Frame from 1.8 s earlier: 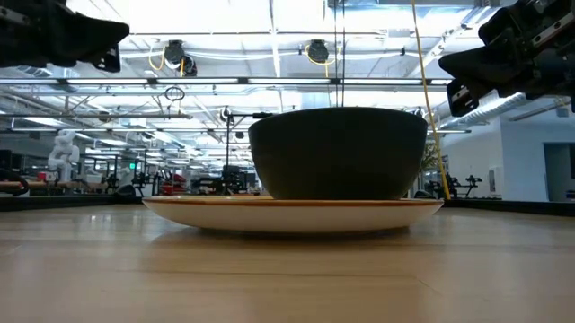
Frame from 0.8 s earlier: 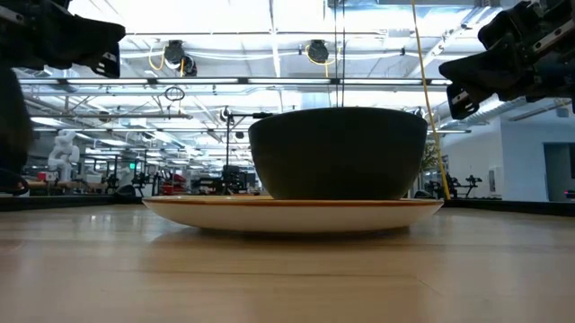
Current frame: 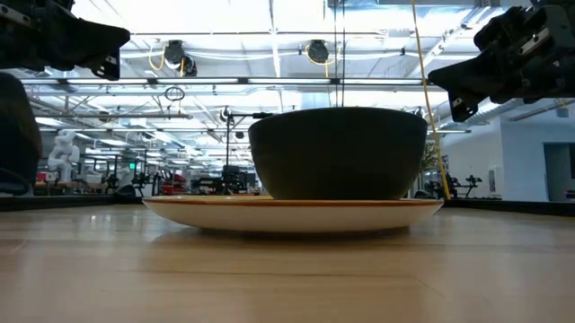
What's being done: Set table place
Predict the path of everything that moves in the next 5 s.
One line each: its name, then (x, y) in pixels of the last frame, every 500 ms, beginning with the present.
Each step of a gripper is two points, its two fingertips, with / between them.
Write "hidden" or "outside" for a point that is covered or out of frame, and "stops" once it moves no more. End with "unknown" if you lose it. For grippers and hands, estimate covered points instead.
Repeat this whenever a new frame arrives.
robot's right gripper: (424, 96)/(424, 96) (424, 95)/(424, 95) (424, 93)/(424, 93) (424, 92)/(424, 92) (406, 76)/(406, 76) (379, 107)/(379, 107) (375, 120)/(375, 120) (359, 100)/(359, 100) (337, 67)/(337, 67) (332, 82)/(332, 82) (310, 72)/(310, 72)

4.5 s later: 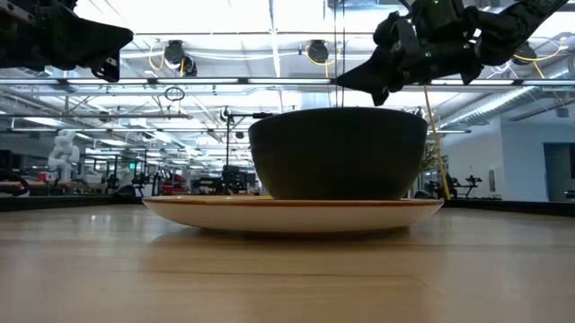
robot's left gripper: (131, 36)/(130, 36) (131, 37)/(131, 37) (131, 42)/(131, 41) (131, 41)/(131, 40) (132, 42)/(131, 42) (131, 49)/(131, 49) stops
robot's right gripper: (332, 82)/(332, 82) (310, 72)/(310, 72) (307, 129)/(307, 129) (303, 141)/(303, 141) (308, 148)/(308, 148) (293, 143)/(293, 143) (286, 141)/(282, 139) (295, 165)/(279, 160) (296, 167)/(279, 163) (293, 164)/(277, 161) (297, 186)/(281, 181)

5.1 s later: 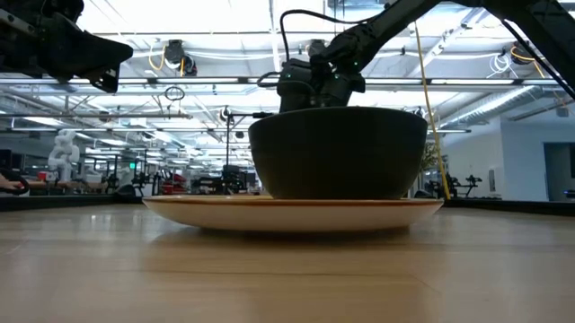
robot's right gripper: (297, 185)/(281, 180) (296, 189)/(280, 184) (301, 198)/(287, 194) (301, 201)/(288, 196) (315, 205)/(302, 201) (321, 206)/(308, 203) (316, 205)/(312, 204) (312, 203)/(311, 203) (319, 205)/(312, 204) (325, 218)/(317, 216) (323, 218)/(320, 218)

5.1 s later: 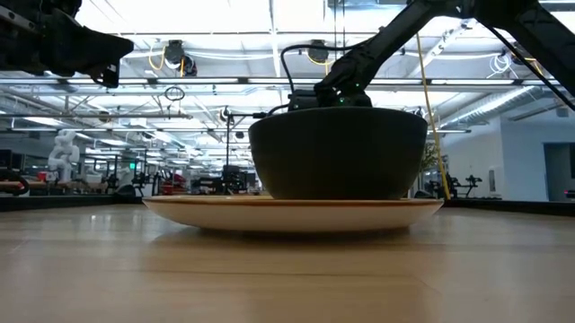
spoon with teal handle: hidden hidden hidden hidden hidden hidden (283, 107) (303, 89) (319, 37) (330, 38) (350, 97)
robot's right gripper: (322, 218)/(318, 218) (313, 204)/(309, 203) (315, 204)/(311, 204) (311, 176)/(307, 175) (311, 163)/(308, 162) (313, 122)/(310, 123) (316, 112)/(313, 113) (331, 101)/(327, 103) (353, 49)/(348, 52) (365, 60)/(358, 63) (395, 105)/(389, 107)

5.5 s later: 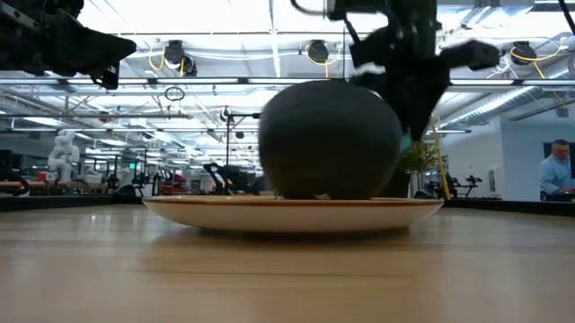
dark bowl: (330, 143) (324, 152) (320, 160) (322, 159) (332, 155) (335, 152) (337, 155) (336, 156) (334, 157) stops
spoon with teal handle: (370, 156) (362, 148) (355, 140) (356, 141) (361, 152) hidden hidden hidden hidden (359, 144) (359, 143)
robot's right gripper: (403, 146)/(396, 146) (390, 127)/(384, 127) (392, 123)/(385, 123) (392, 121)/(385, 121) (394, 140)/(386, 140) (393, 140)/(385, 138) (387, 139)/(379, 138) (383, 139)/(376, 137) stops

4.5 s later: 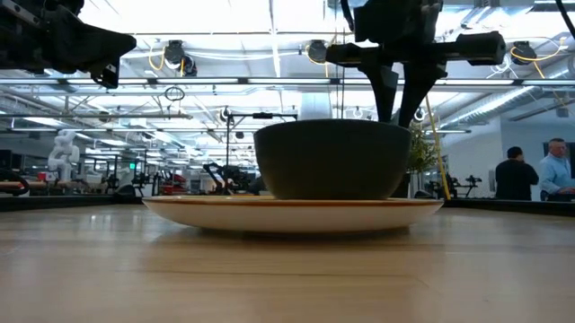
robot's right gripper: (387, 137)/(378, 136) (383, 137)/(374, 135) (383, 135)/(373, 133) (378, 141)/(369, 138) (376, 140)/(367, 138) (377, 141)/(367, 138) (375, 141)/(361, 137) (375, 141)/(361, 137) (374, 141)/(360, 137) (376, 141)/(357, 136) (379, 143)/(350, 134)

